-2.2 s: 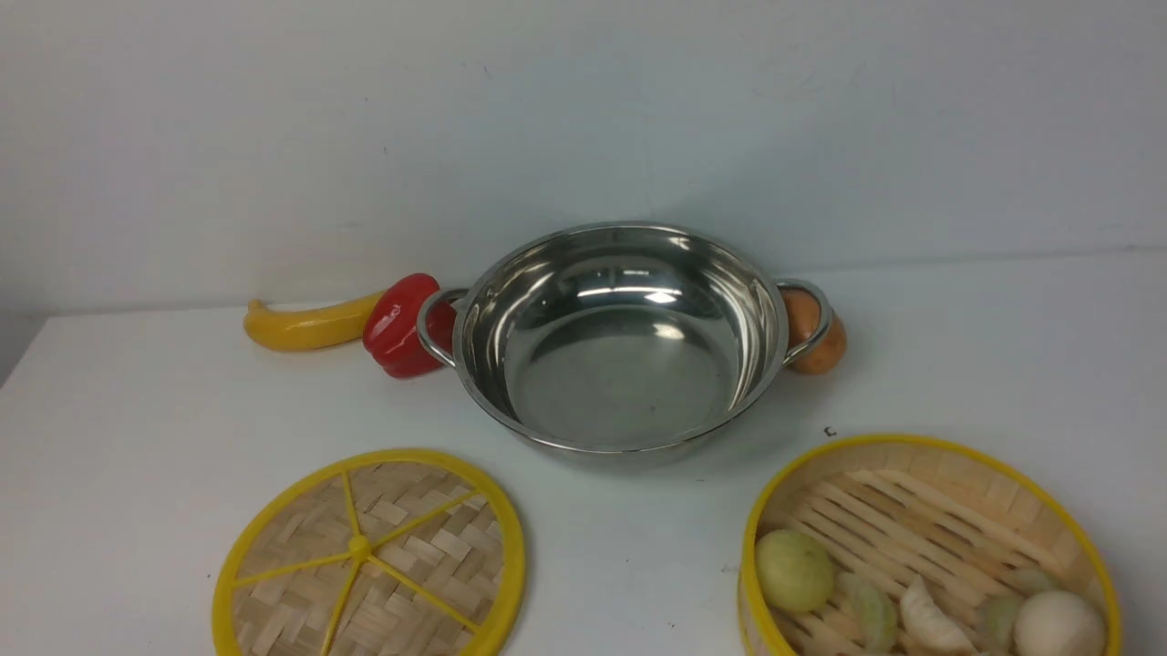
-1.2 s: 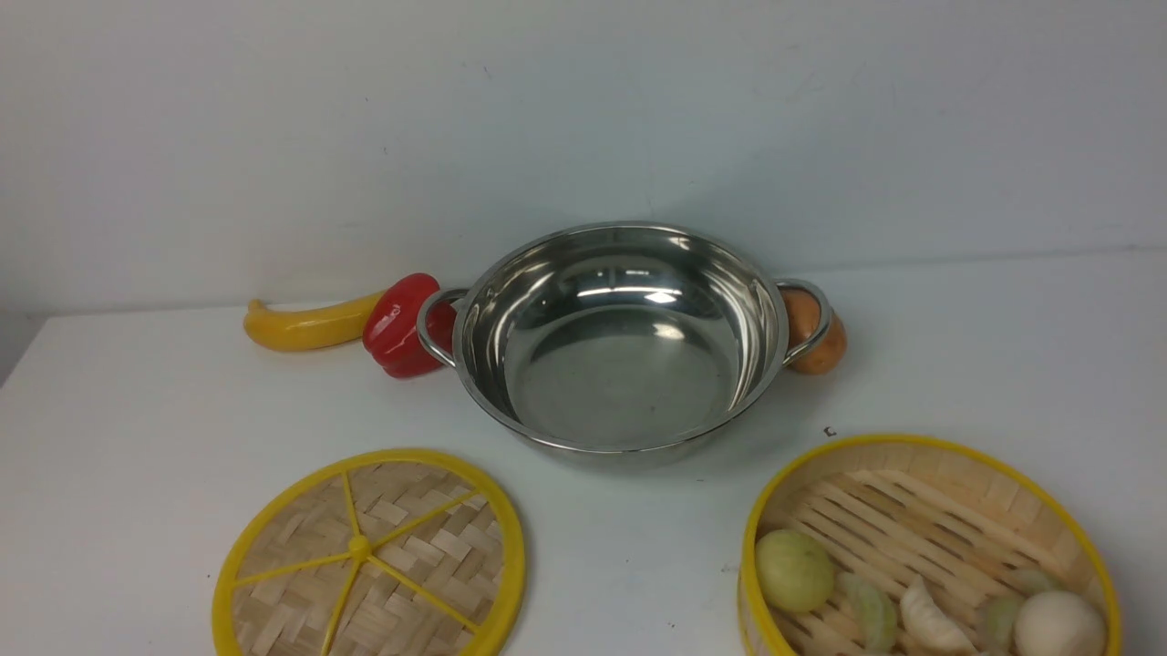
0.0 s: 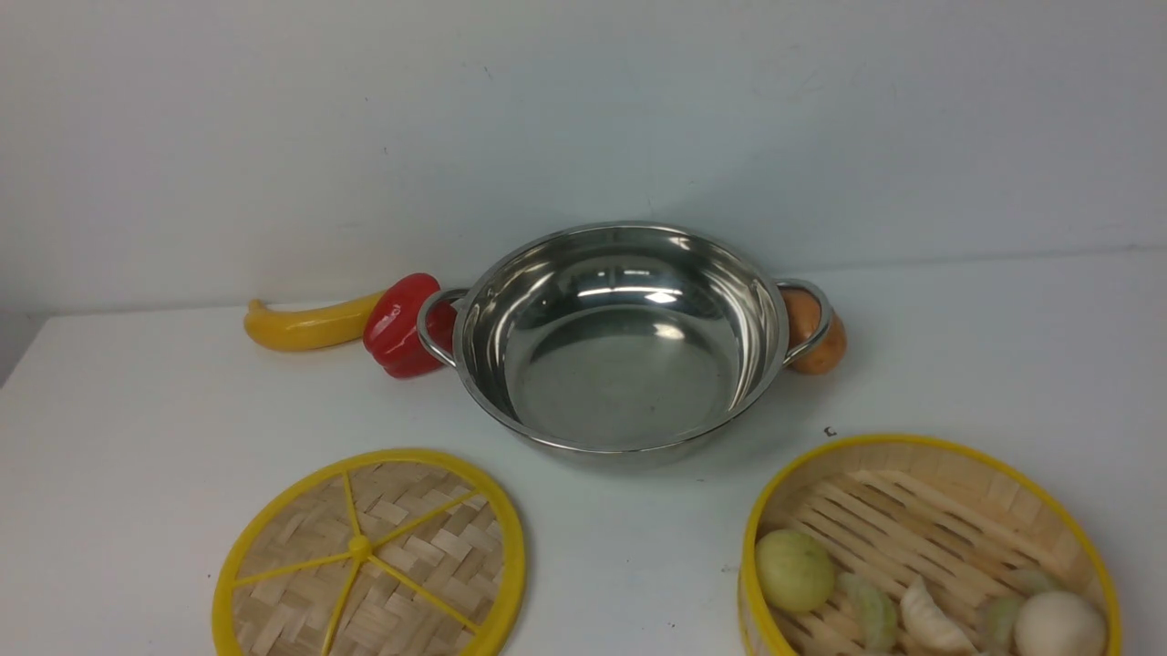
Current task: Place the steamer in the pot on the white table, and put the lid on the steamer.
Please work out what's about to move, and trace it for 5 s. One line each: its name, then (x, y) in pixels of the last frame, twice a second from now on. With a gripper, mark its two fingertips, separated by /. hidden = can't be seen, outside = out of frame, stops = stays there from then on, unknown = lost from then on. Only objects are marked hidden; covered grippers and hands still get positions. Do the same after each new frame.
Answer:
bamboo steamer with dumplings: (930, 583) (930, 583) (930, 583) (930, 583) (930, 583) (930, 583) (930, 583) (935, 585) (952, 581) (928, 440) (825, 334)
robot's right gripper: outside outside outside (1134, 473)/outside (1071, 502)/(1115, 493) (1048, 534)/(1089, 523) (1040, 542)/(1081, 532) (1048, 546)/(1085, 535) (1073, 549)/(1082, 546) (1067, 402)/(1076, 400) (852, 230)/(860, 228)

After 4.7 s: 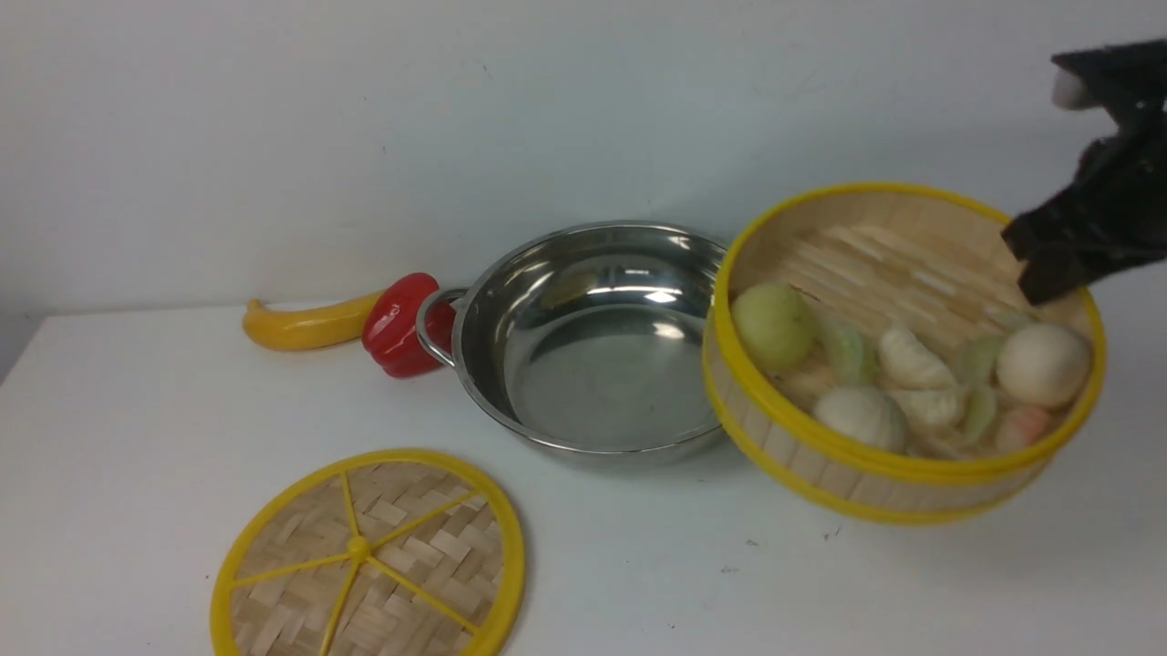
bamboo steamer with dumplings: (904, 352) (771, 323) (638, 293) (637, 305) (636, 314) (633, 322) (629, 329) stops
robot's right gripper: (1036, 302)/(1045, 300) (768, 219)/(776, 217) (736, 246)/(743, 245) (733, 266)/(740, 264) (732, 266)/(739, 264) (729, 289)/(737, 287) (715, 288)/(740, 282) (709, 85)/(754, 75) outside outside outside

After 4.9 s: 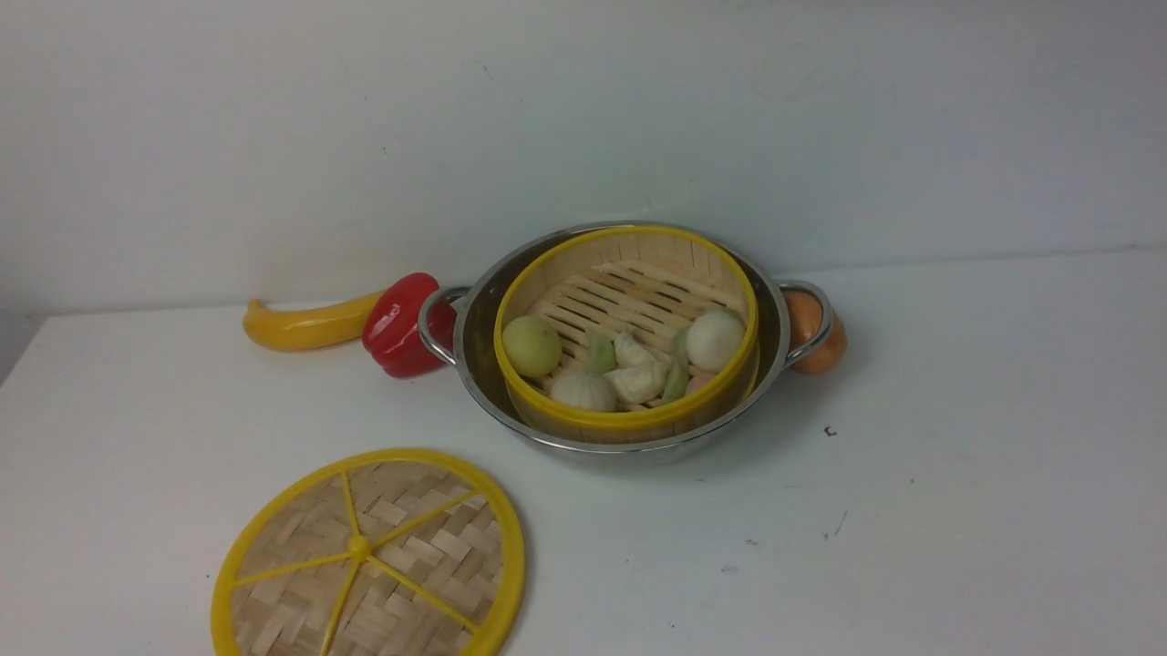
robot's left gripper: outside outside outside outside outside outside outside (71, 619)/(92, 608) (130, 559)/(174, 571) (258, 446)/(290, 452) (321, 487)/(350, 495)
robot's right gripper: outside (1116, 230)/(1126, 229) outside outside outside stops

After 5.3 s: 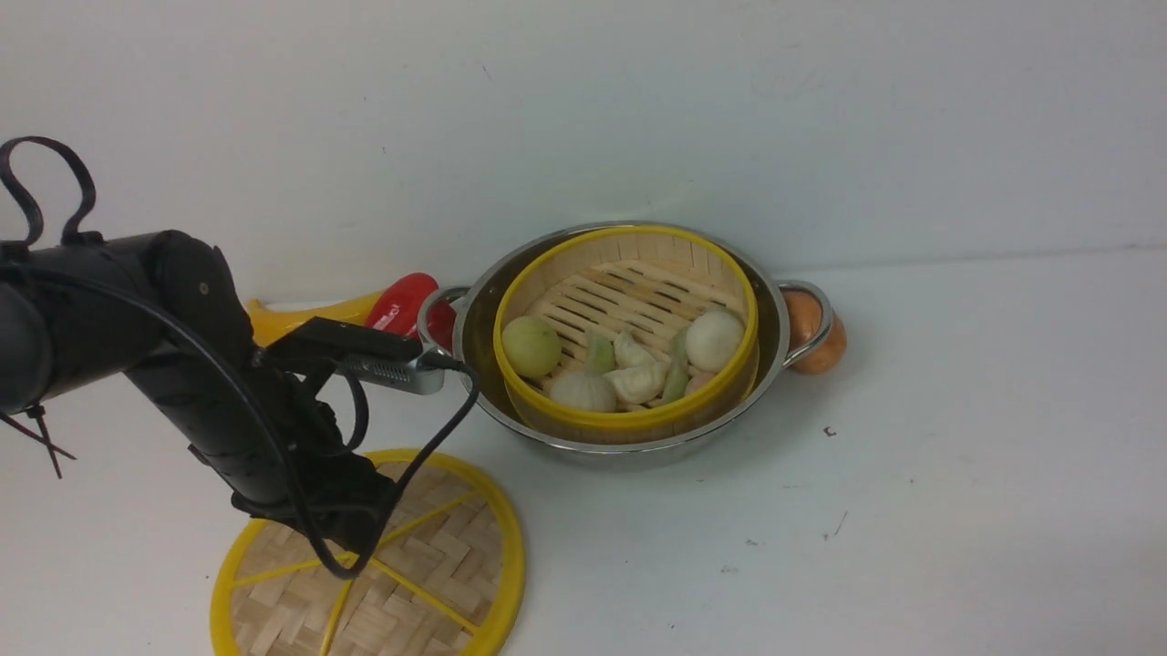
yellow-rimmed woven lid: (368, 565) (350, 551) (331, 538) (371, 443) (491, 278) (542, 296) (594, 314) (613, 314) (620, 308) stops
robot's left gripper: (335, 495)/(368, 504) (353, 499)/(390, 512) (349, 528)/(362, 534) (329, 378)/(344, 384) (547, 193)/(559, 201) (599, 257)/(610, 266) (601, 256)/(612, 265) (600, 225)/(611, 235) (631, 222)/(642, 231) (639, 238)/(651, 248) (611, 247)/(623, 255)

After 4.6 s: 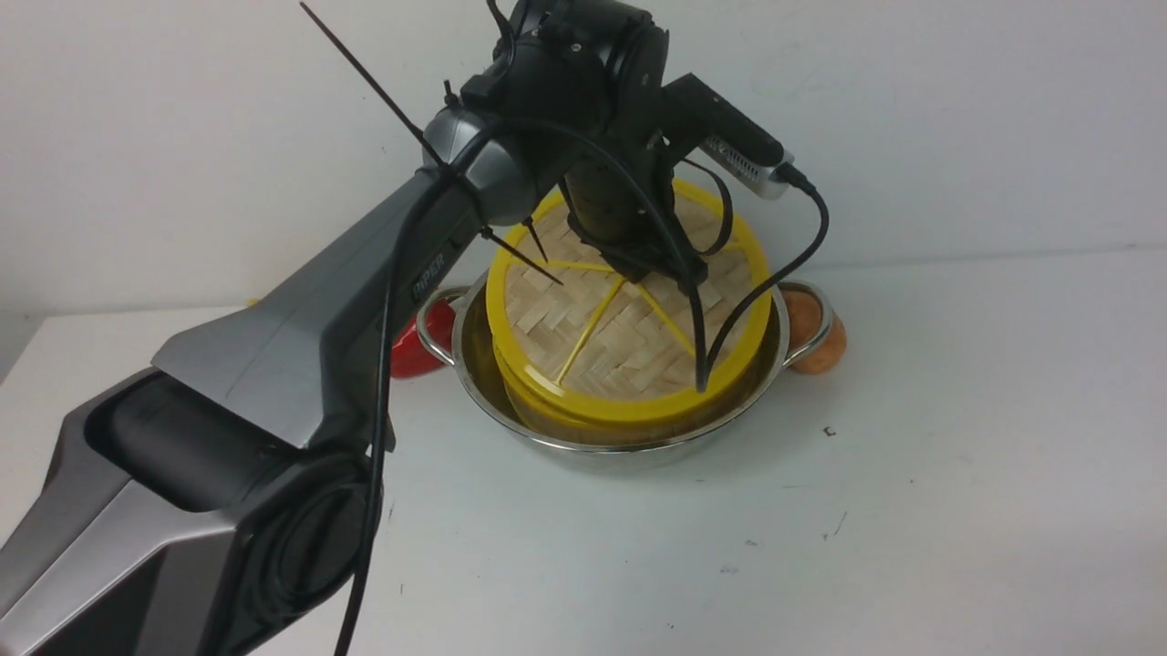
robot's left gripper: (635, 238)/(646, 248) (613, 247)/(624, 256) (621, 240)/(632, 250) (623, 245)/(633, 254) (581, 158)/(633, 213) outside outside outside (110, 292)/(147, 294) outside outside

